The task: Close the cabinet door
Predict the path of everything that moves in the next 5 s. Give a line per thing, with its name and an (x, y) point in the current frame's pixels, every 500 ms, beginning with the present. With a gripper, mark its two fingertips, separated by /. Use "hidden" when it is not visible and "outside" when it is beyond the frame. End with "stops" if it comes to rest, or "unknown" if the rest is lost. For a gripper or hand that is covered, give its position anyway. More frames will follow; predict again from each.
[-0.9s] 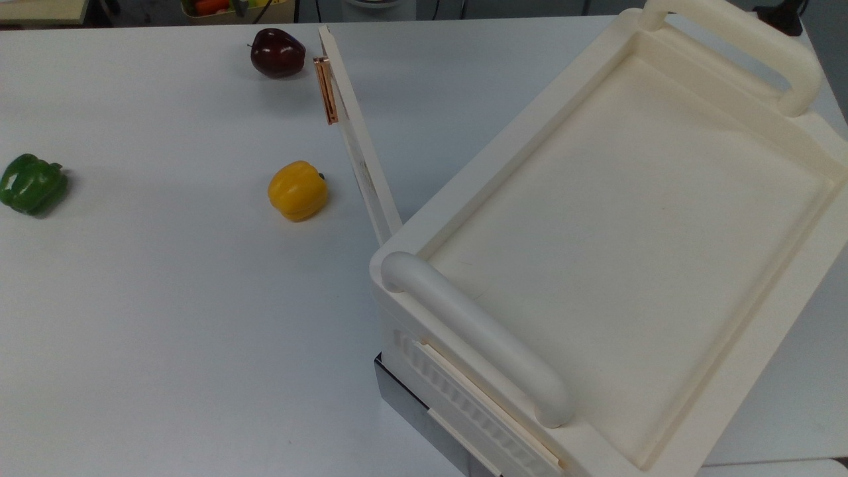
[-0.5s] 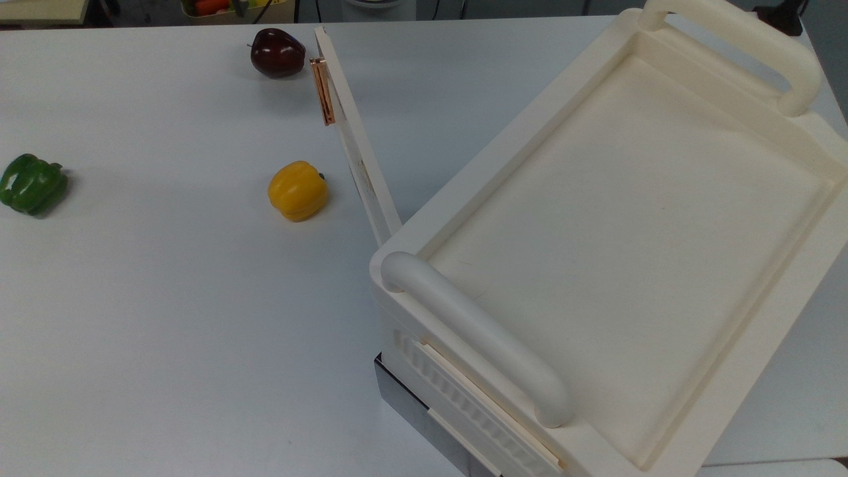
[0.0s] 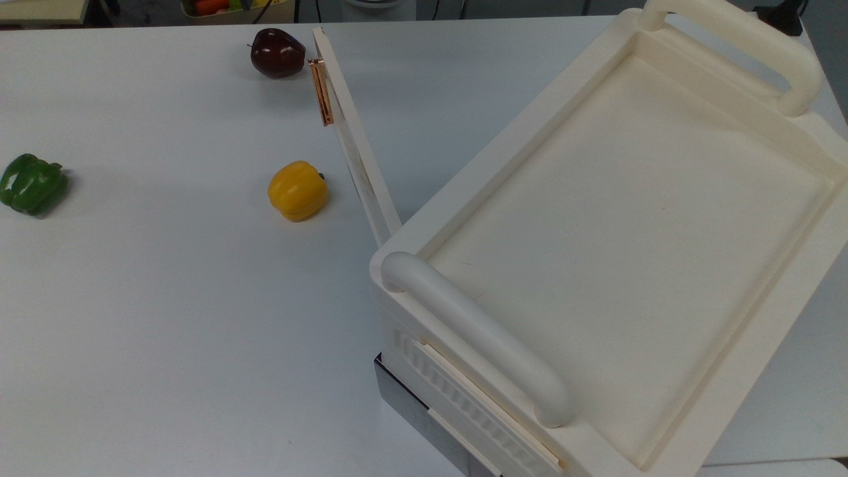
white cabinet door with copper handle: (358, 148) (356, 148) (354, 150) (352, 150) (351, 151) (351, 151) (354, 150) (369, 146) (388, 142) (418, 140) (450, 141)
gripper: outside/(254, 12) outside/(255, 10) (210, 6)/(240, 12) (224, 10)/(225, 10) (207, 44)/(207, 44) (196, 87)/(197, 86) (207, 114)/(207, 114) (265, 129)/(266, 129) (321, 131)/(321, 130) (376, 128)/(377, 127) (440, 120)/(440, 119)

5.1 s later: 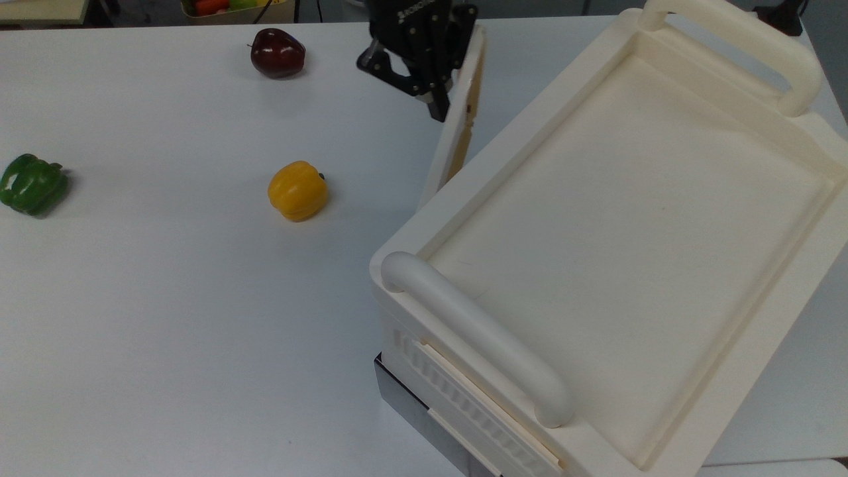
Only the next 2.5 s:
gripper: (449, 119)/(449, 119) (522, 131)/(522, 131) (548, 150)/(549, 150) (531, 143)/(532, 142) (383, 79)/(384, 79) (247, 59)/(295, 65)

